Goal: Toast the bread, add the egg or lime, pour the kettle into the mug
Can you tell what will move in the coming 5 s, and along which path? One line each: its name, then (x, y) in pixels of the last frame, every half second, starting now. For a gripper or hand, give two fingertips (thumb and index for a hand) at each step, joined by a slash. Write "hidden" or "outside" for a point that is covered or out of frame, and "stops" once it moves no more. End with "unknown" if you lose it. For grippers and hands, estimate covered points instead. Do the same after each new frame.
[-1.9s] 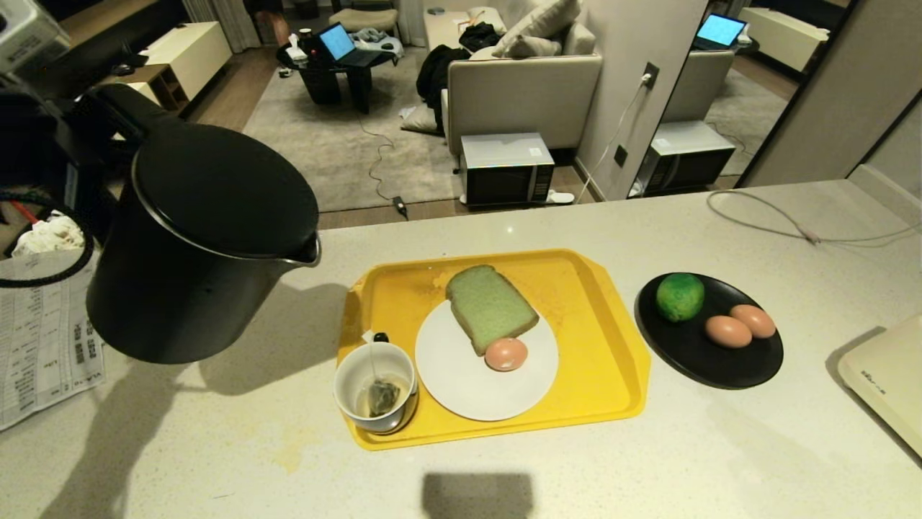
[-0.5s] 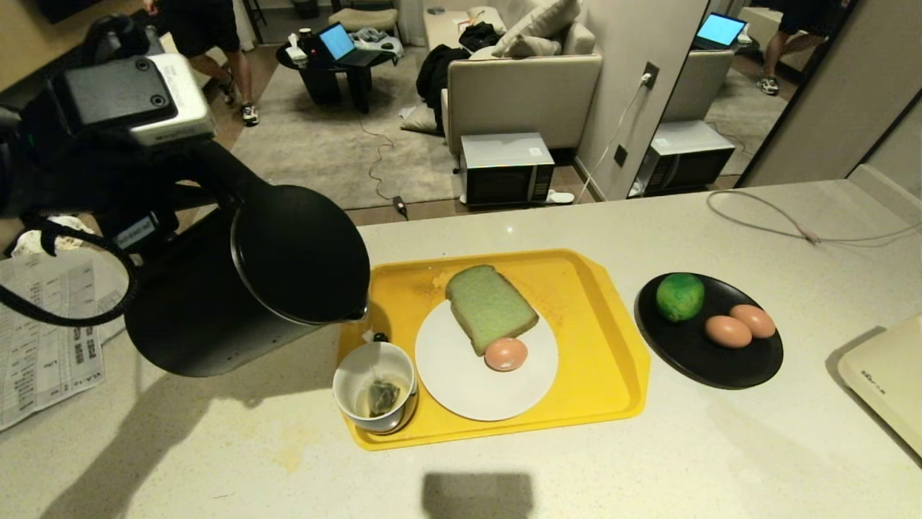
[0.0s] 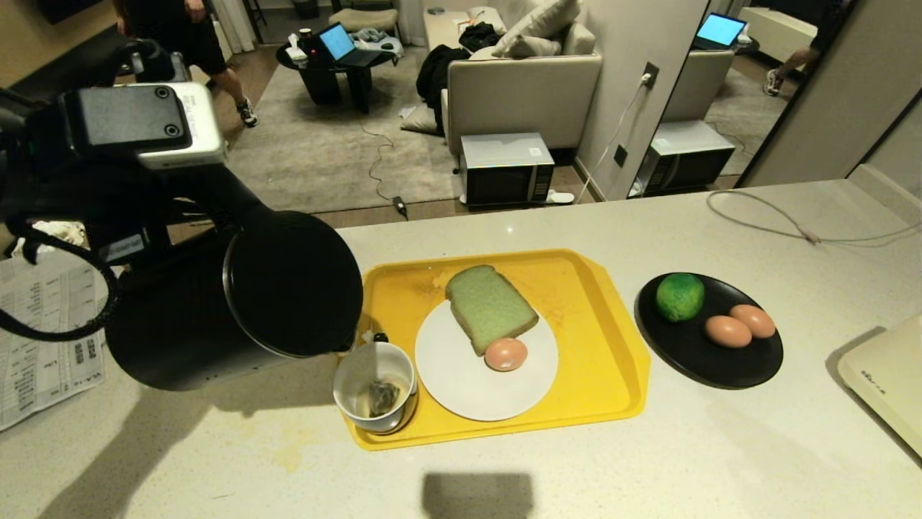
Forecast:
black electric kettle: (233, 293) (223, 291) (235, 284) (234, 293) (234, 293) (230, 296) (224, 296) (218, 296) (201, 295) (169, 294) (136, 293)
human hand on the left: (127, 30)/(122, 37) (84, 46)/(80, 55) (75, 68)/(69, 78) (63, 84)/(58, 92) outside outside outside outside (232, 126)/(230, 137) (235, 123)/(232, 135) (239, 121)/(234, 133)
robot's left gripper: (213, 183)/(221, 212) (205, 179)/(212, 208) (217, 176)/(223, 205) (218, 184)/(224, 212) (217, 184)/(223, 213) (213, 187)/(218, 215) (205, 187)/(211, 217) (199, 184)/(204, 214) (175, 176)/(184, 207) (92, 172)/(109, 201) (38, 201)/(60, 221)

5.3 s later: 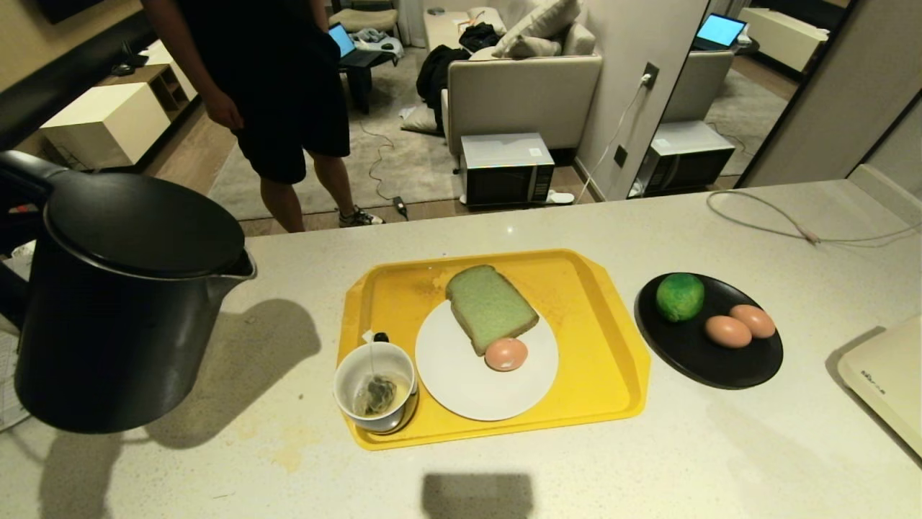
black electric kettle: (118, 293) (160, 251) (178, 260) (215, 286) (236, 293) (234, 292) (235, 293) (238, 296) stops
robot's left gripper: (53, 205)/(77, 221) (80, 182)/(104, 190) (104, 196)/(125, 201) (152, 229)/(170, 233) (179, 238)/(195, 242) (179, 249)/(194, 253) (174, 254)/(189, 258) (166, 272)/(206, 279) (123, 300)/(181, 307) (64, 267)/(140, 277) (56, 215)/(88, 221)

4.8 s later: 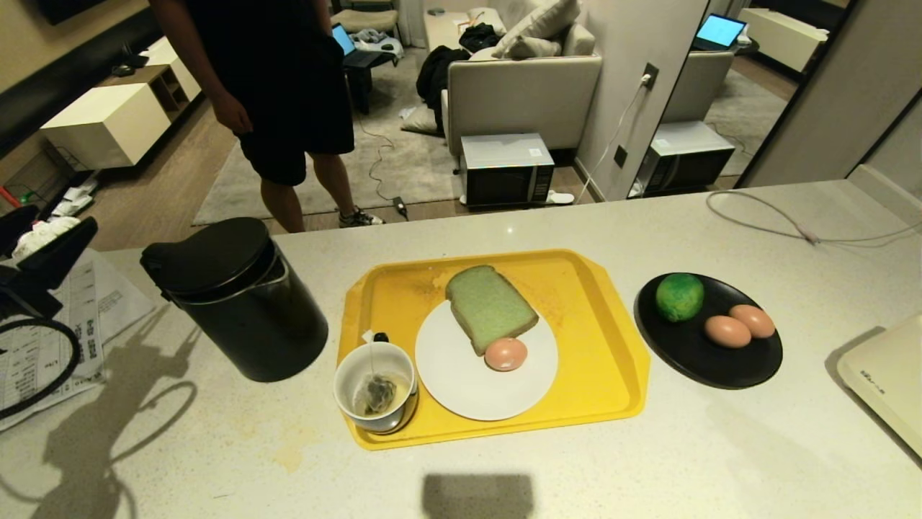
robot's left gripper: (46, 224)/(100, 234) (73, 193)/(75, 194) (61, 171)/(62, 171) (118, 185)/(120, 185) (192, 213)/(193, 213) (231, 234)/(232, 234) (244, 254)/(245, 254) (223, 248)/(224, 248) (163, 197)/(164, 198) outside outside

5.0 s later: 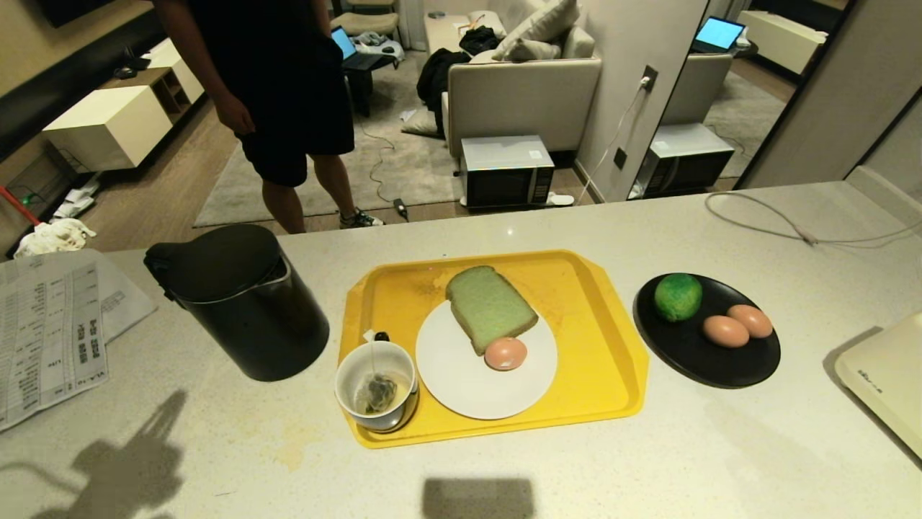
black electric kettle: (241, 300) (241, 300) (241, 300) (241, 300) (241, 300) (241, 300) (241, 300) (241, 300) (239, 300) (290, 287) (394, 263)
yellow tray: (493, 347) (493, 347) (493, 347) (493, 347) (493, 347) (493, 347) (493, 347) (493, 347) (491, 347) (532, 351) (620, 364)
mug with tea bag: (377, 385) (377, 385) (377, 385) (377, 385) (377, 385) (377, 385) (377, 385) (377, 385) (376, 383) (416, 377) (501, 369)
white plate: (487, 356) (487, 356) (487, 356) (487, 356) (487, 356) (487, 356) (487, 356) (487, 356) (485, 355) (524, 357) (606, 369)
green bread slice: (490, 307) (490, 307) (490, 307) (490, 307) (490, 307) (490, 307) (490, 307) (490, 307) (488, 306) (528, 310) (613, 320)
brown egg: (506, 353) (506, 353) (506, 353) (506, 353) (506, 353) (506, 353) (506, 353) (506, 353) (504, 352) (543, 358) (625, 373)
human hand on the left: (254, 125)/(248, 137) (254, 125)/(248, 137) (254, 125)/(248, 137) (253, 125)/(247, 137) (253, 123)/(247, 135) (254, 120)/(248, 131) (255, 116)/(249, 127) (268, 112)/(262, 122) (265, 109)/(260, 120) (310, 102)/(304, 114) (410, 93)/(404, 104)

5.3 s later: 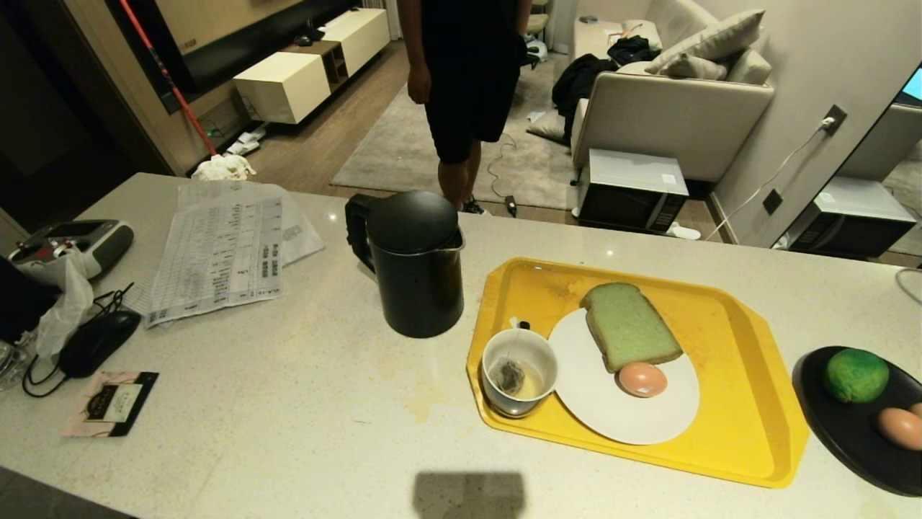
robot's right gripper: outside outside outside (888, 381)/(889, 381) (821, 504)/(822, 503) (755, 509)/(756, 508) (711, 507)/(712, 507) (680, 511)/(681, 510) (654, 494)/(655, 493) (635, 472)/(636, 471) (630, 458)/(631, 457)

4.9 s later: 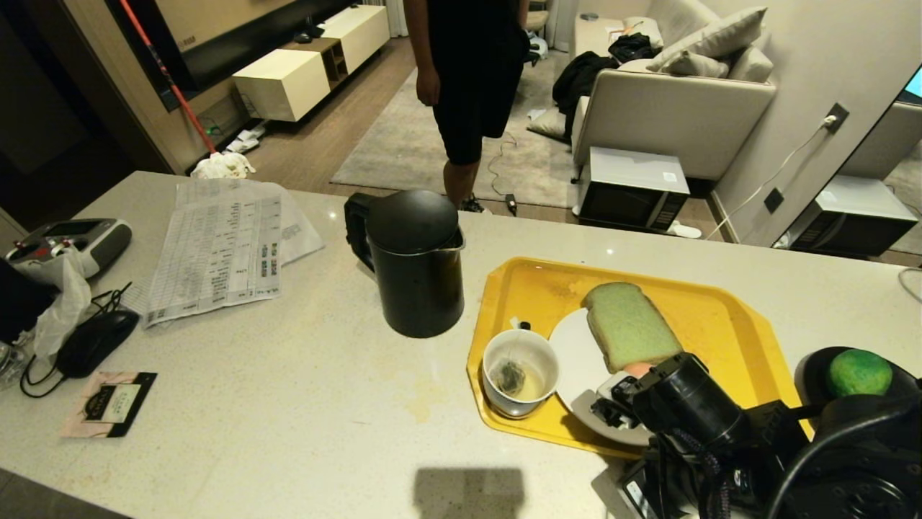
human hand on the left: (438, 97)/(432, 107) (438, 97)/(432, 107) (439, 97)/(434, 107) (440, 97)/(435, 107) (439, 96)/(434, 107) (437, 96)/(431, 107) (435, 95)/(429, 107) (416, 96)/(411, 107) (398, 96)/(392, 107) (386, 96)/(381, 106) (378, 95)/(374, 105)
robot's right gripper: (633, 464)/(634, 464) (623, 445)/(624, 444) (625, 443)/(626, 443) (683, 444)/(683, 443) (765, 348)/(767, 348) outside outside outside outside outside outside

